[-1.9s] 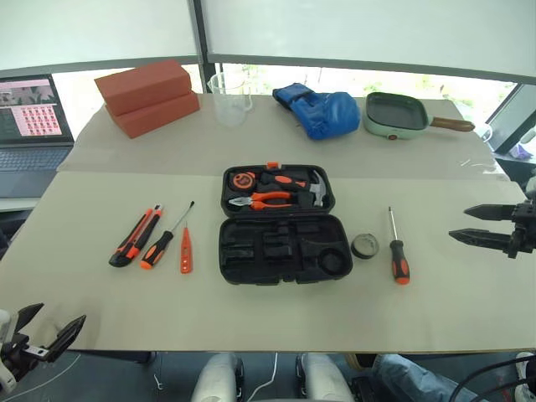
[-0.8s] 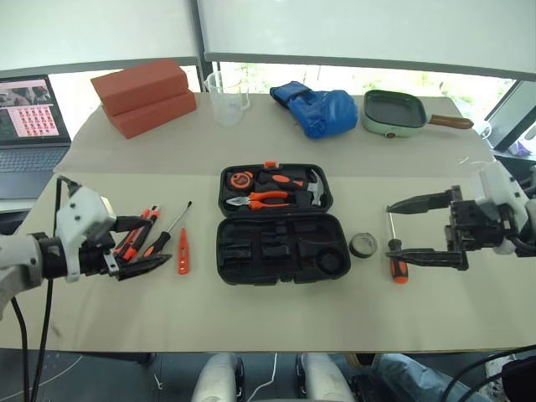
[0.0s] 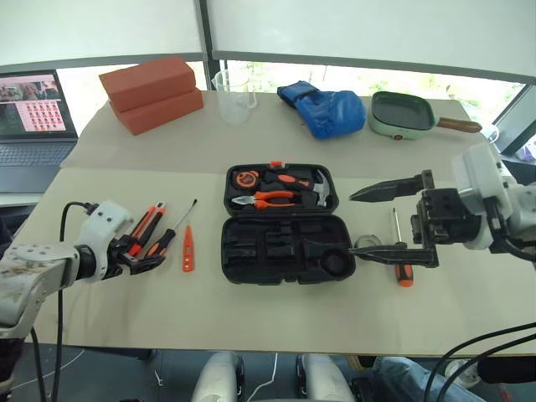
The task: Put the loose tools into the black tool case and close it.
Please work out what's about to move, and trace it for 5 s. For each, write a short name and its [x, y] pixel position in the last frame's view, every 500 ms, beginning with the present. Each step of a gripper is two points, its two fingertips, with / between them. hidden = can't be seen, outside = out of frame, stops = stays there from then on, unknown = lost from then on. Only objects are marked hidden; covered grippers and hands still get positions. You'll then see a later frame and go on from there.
black and orange screwdriver: [165, 239] [175, 235] [210, 187] [257, 212] [272, 222] [274, 222] [278, 221] [279, 223] [279, 223] [273, 223] [271, 223]
left gripper: [141, 241]/[165, 258] [158, 243]/[169, 252] [189, 194]/[195, 206] [232, 211]/[235, 219] [250, 218]/[252, 226] [260, 216]/[261, 224] [270, 215]/[271, 222] [281, 219]/[281, 224] [276, 203]/[276, 212] [268, 189]/[264, 222] [266, 194]/[260, 239]
right gripper: [349, 199]/[348, 250] [350, 201]/[348, 253] [358, 207]/[354, 256] [374, 217]/[365, 263] [379, 216]/[367, 260] [379, 212]/[366, 254] [379, 209]/[364, 250] [382, 212]/[364, 250] [398, 224]/[377, 255] [475, 295]/[438, 308] [422, 266]/[393, 270]

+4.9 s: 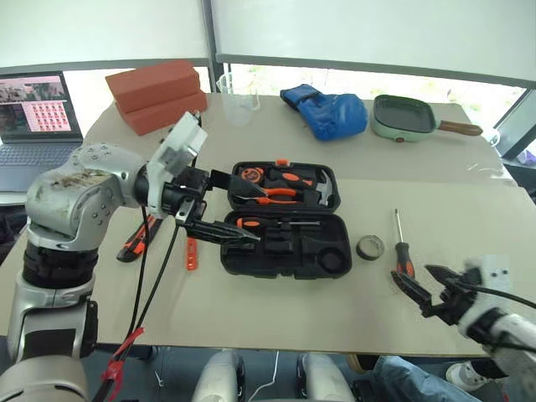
black and orange screwdriver: [399, 250] [403, 249] [335, 222] [303, 222] [300, 230] stops
left gripper: [267, 195]/[260, 240] [262, 191]/[260, 237] [232, 211]/[234, 255] [217, 217]/[223, 261] [216, 215]/[225, 259] [219, 212]/[228, 256] [219, 209]/[228, 253] [216, 206]/[224, 249] [194, 214]/[208, 250] [85, 281]/[119, 300] [147, 234]/[178, 243]
right gripper: [425, 266]/[391, 271] [414, 263]/[400, 264] [352, 226]/[344, 236] [320, 217]/[316, 231] [315, 221]/[313, 238] [300, 214]/[298, 237] [291, 219]/[290, 234] [285, 226]/[285, 232] [295, 193]/[295, 199] [314, 211]/[322, 257] [312, 215]/[313, 261]

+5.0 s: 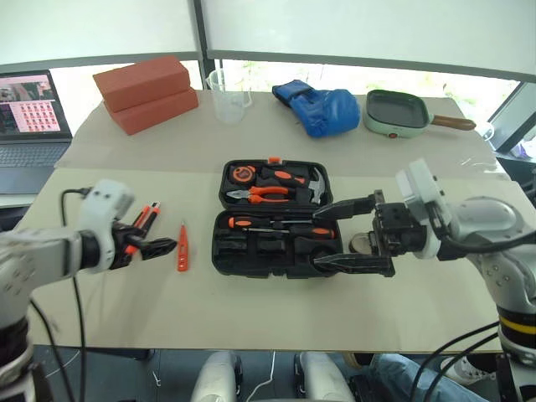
orange voltage tester pen: [185, 248] [189, 249] [192, 250] [186, 251] [176, 252] [171, 248] [178, 226] [185, 204] [239, 204] [248, 222] [254, 237]
left gripper: [147, 234]/[178, 243] [172, 238]/[190, 246] [197, 243]/[202, 250] [194, 245]/[197, 251] [183, 245]/[185, 252] [176, 243]/[178, 249] [178, 224]/[181, 231] [181, 206]/[184, 213] [233, 199]/[231, 210] [241, 217]/[239, 227] [248, 233]/[245, 241]
right gripper: [312, 215]/[313, 261] [312, 217]/[308, 264] [312, 219]/[302, 267] [312, 220]/[301, 267] [311, 218]/[301, 265] [311, 219]/[302, 264] [315, 225]/[306, 271] [319, 232]/[309, 277] [331, 230]/[321, 277] [333, 230]/[321, 275] [335, 229]/[320, 273]

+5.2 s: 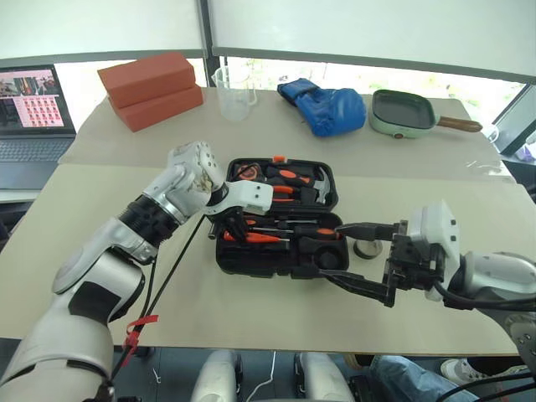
left gripper: [248, 234]/[245, 242] [249, 223]/[247, 239] [266, 218]/[266, 222] [266, 226]/[266, 230] [265, 230]/[265, 234] [262, 232]/[262, 237] [259, 234]/[259, 239] [256, 236]/[256, 240] [260, 233]/[260, 237] stops
right gripper: [334, 229]/[319, 272] [335, 230]/[320, 272] [337, 229]/[322, 271] [337, 230]/[322, 273] [336, 229]/[322, 272] [335, 229]/[321, 271] [335, 228]/[320, 269] [333, 227]/[318, 267] [333, 223]/[317, 262] [332, 219]/[317, 257] [331, 219]/[315, 257]

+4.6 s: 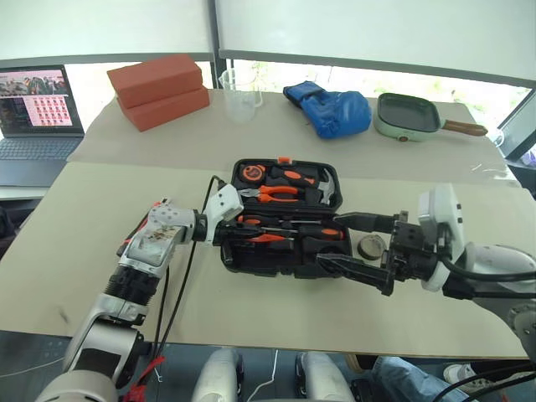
orange and black utility knife: [143, 229] [143, 229] [143, 229] [141, 231] [145, 229] [137, 230] [161, 213] [246, 217] [270, 258] stops
left gripper: [265, 229]/[265, 234] [262, 230]/[262, 234] [259, 230]/[259, 234] [167, 242]/[182, 250] [72, 250]/[105, 262] [124, 238]/[144, 248] [151, 220]/[159, 230] [226, 215]/[229, 233] [250, 252]/[250, 266] [260, 250]/[259, 261] [270, 249]/[268, 256]
right gripper: [332, 219]/[316, 256] [331, 219]/[315, 257] [329, 219]/[313, 259] [317, 220]/[308, 263] [301, 225]/[300, 271] [295, 235]/[295, 285] [303, 238]/[300, 287] [324, 247]/[317, 292] [332, 250]/[321, 295] [332, 248]/[320, 293] [332, 246]/[320, 290]

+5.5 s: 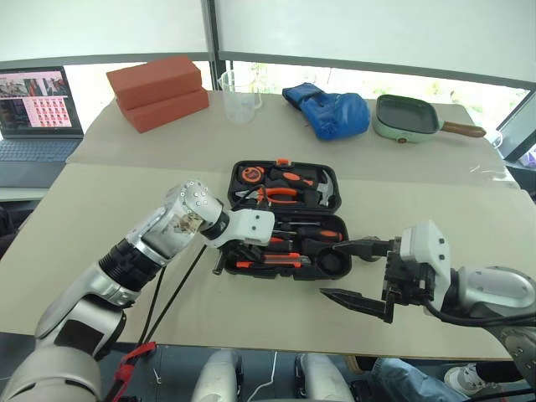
orange voltage tester pen: [257, 240] [257, 240] [257, 240] [257, 240] [257, 240] [257, 240] [257, 240] [257, 240] [258, 240] [261, 242] [265, 247]
orange and black utility knife: [269, 260] [269, 260] [269, 260] [269, 260] [269, 260] [269, 260] [269, 260] [269, 260] [269, 261] [272, 263] [279, 267]
black tape roll: [370, 248] [370, 248] [369, 248] [369, 249] [376, 245] [358, 240] [333, 258] [330, 260] [331, 261] [337, 262] [343, 262]
left gripper: [263, 255]/[261, 260] [267, 221]/[263, 230] [248, 211]/[252, 238] [242, 209]/[248, 248] [244, 206]/[250, 248] [247, 208]/[250, 251] [248, 213]/[250, 256] [232, 219]/[234, 249] [205, 233]/[205, 238] [223, 240]/[223, 244] [222, 245]/[222, 250]
right gripper: [332, 246]/[319, 290] [371, 248]/[350, 281] [390, 251]/[374, 281] [377, 243]/[367, 276] [363, 249]/[356, 265] [354, 244]/[344, 253] [330, 260]/[322, 277] [336, 244]/[333, 271] [349, 228]/[347, 233] [330, 227]/[329, 231] [358, 212]/[357, 215]

